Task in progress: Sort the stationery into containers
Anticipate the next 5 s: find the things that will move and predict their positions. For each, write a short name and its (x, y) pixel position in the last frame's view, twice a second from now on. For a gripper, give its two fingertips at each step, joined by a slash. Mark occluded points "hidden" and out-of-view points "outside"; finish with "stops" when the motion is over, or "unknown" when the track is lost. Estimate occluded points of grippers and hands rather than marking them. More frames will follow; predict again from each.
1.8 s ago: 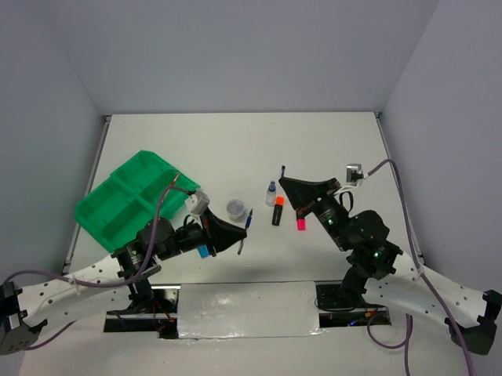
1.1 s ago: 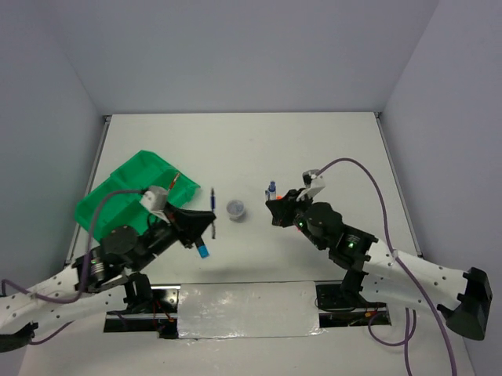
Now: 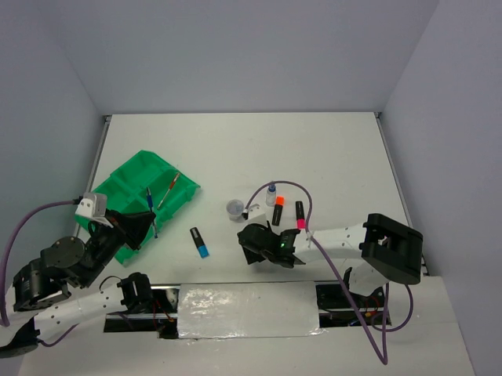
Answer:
blue ballpoint pen: (152, 212) (154, 213) (172, 218) (205, 227) (238, 233) (254, 228) (254, 222) (252, 221) (248, 219) (247, 210) (249, 216)
blue pen cap: hidden hidden hidden hidden (274, 191) (275, 187) (263, 193) (259, 196) (253, 200) (250, 192) (253, 199)
robot's left gripper: (152, 211)/(155, 212) (155, 212)/(158, 213) (155, 212)/(158, 213) (163, 212)/(166, 213) (237, 238)/(239, 241) (253, 225)/(255, 228) (252, 222)/(255, 224) (252, 220)/(254, 223) (247, 220)/(249, 222) (244, 208)/(247, 210) (247, 217)/(249, 221)
robot's right gripper: (247, 252)/(262, 245) (239, 250)/(251, 241) (242, 248)/(249, 243) (245, 242)/(245, 242) (287, 181)/(287, 181) (279, 183)/(279, 183) (268, 188)/(268, 188) (265, 190)/(265, 190) (258, 196)/(258, 196) (252, 212)/(252, 212) (249, 223)/(258, 199)

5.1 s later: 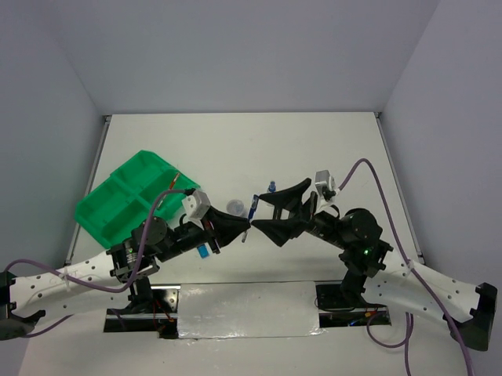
blue ballpoint pen: (249, 219) (251, 222) (252, 225) (250, 224) (247, 223) (250, 227) (252, 230) (250, 230) (247, 231) (241, 230) (234, 232)
blue pen cap: (254, 202) (254, 206) (254, 208) (252, 207) (250, 206) (255, 210) (258, 212) hidden hidden hidden hidden
robot's left gripper: (248, 220)/(250, 223) (249, 223)/(251, 227) (252, 226)/(253, 229) (257, 229)/(258, 232) (253, 230)/(254, 233) (257, 238)/(258, 241) (257, 238)/(258, 242) (256, 238)/(257, 242) (252, 239)/(253, 242) (247, 234)/(248, 237) (237, 237)/(239, 241)
robot's right gripper: (251, 220)/(258, 196) (246, 229)/(247, 214) (246, 219)/(246, 216) (246, 216)/(246, 214) (246, 238)/(247, 209) (246, 224)/(247, 193) (244, 218)/(244, 206) (243, 213)/(243, 210) (240, 216)/(240, 213) (234, 212)/(234, 210) (227, 218)/(227, 215)

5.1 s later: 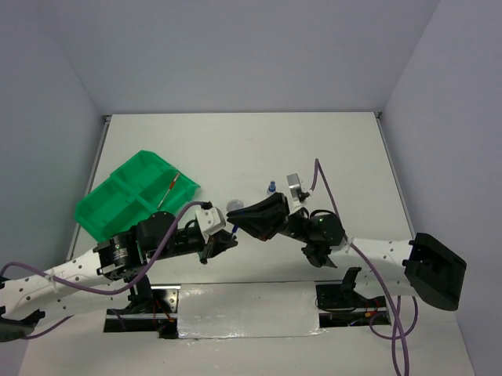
blue ballpoint pen: (233, 233) (232, 228) hidden hidden hidden hidden (213, 166) stops
blue pen cap: hidden (236, 213) hidden hidden hidden hidden (224, 162) stops
robot's left gripper: (237, 237)/(238, 241) (237, 233)/(239, 236) (171, 166)/(175, 166) (169, 161)/(172, 162) (174, 179)/(178, 181) (166, 179)/(179, 183) (168, 180)/(179, 184) (190, 137)/(206, 145) (211, 164)/(222, 171) (209, 163)/(220, 170) (214, 165)/(215, 165)
robot's right gripper: (226, 218)/(226, 215) (240, 203)/(248, 175) (276, 210)/(287, 181) (272, 221)/(283, 194) (271, 223)/(283, 196) (268, 223)/(280, 196) (266, 223)/(279, 196) (266, 223)/(279, 196) (266, 224)/(280, 198) stops

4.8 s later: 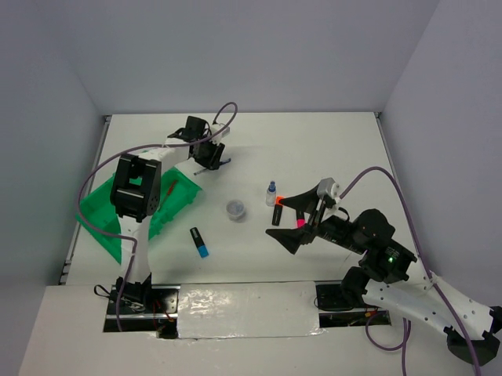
blue ballpoint pen: (213, 166) (212, 166) hidden (172, 172) hidden hidden hidden hidden (173, 199) hidden (173, 199)
blue pen cap: (224, 162) (221, 158) hidden (178, 155) hidden hidden hidden hidden (178, 190) hidden (178, 190)
robot's left gripper: (211, 163)/(219, 168) (214, 165)/(214, 165) (189, 116)/(189, 116) (172, 164)/(172, 164) (171, 175)/(171, 175) (155, 179)/(175, 182) (194, 151)/(220, 162) (227, 200)/(249, 211) (221, 201)/(245, 211) (221, 192)/(239, 198) (126, 142)/(145, 135)
robot's right gripper: (264, 228)/(277, 200) (267, 230)/(279, 201) (268, 230)/(280, 201) (271, 233)/(283, 203) (271, 233)/(282, 203) (271, 235)/(281, 204) (271, 227)/(284, 199) (280, 214)/(299, 191) (276, 217)/(294, 194) (276, 218)/(293, 194) (273, 220)/(290, 196)

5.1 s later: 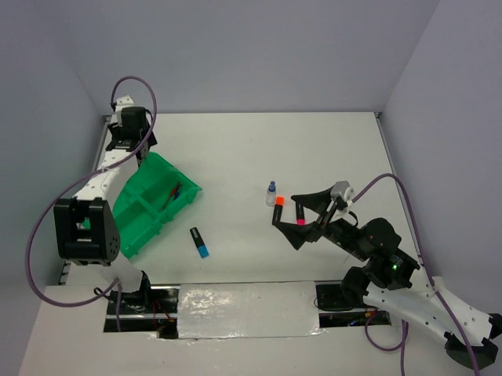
robot's left gripper: (127, 145)/(146, 138) (127, 164)/(145, 157) (129, 167)/(154, 158) (221, 155)/(245, 162) (258, 179)/(277, 196) (262, 178)/(277, 191) (258, 175)/(263, 179) (139, 136)/(147, 133) (89, 171)/(94, 167) (100, 187)/(105, 182) (101, 198)/(112, 188)
robot's right gripper: (273, 220)/(289, 196) (270, 222)/(287, 197) (269, 222)/(285, 198) (296, 205)/(317, 188) (308, 195)/(331, 186) (304, 196)/(327, 187) (303, 196)/(326, 187) (301, 198)/(324, 188) stops

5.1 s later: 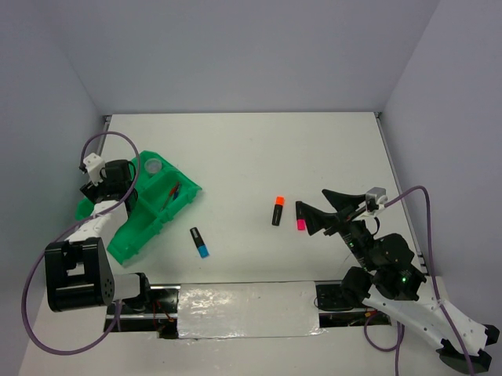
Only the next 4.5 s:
black highlighter with blue cap: (199, 242) (199, 242) (199, 242) (199, 242) (199, 240) (193, 228) hidden hidden hidden (143, 227)
robot's left gripper: (97, 201)/(115, 186) (100, 191)/(123, 173) (169, 205)/(194, 194) (180, 234)/(205, 222) (184, 244)/(207, 233) (190, 230)/(198, 227) (123, 189)/(133, 185) (117, 198)/(130, 197) (107, 198)/(137, 194) (175, 182)/(203, 182)

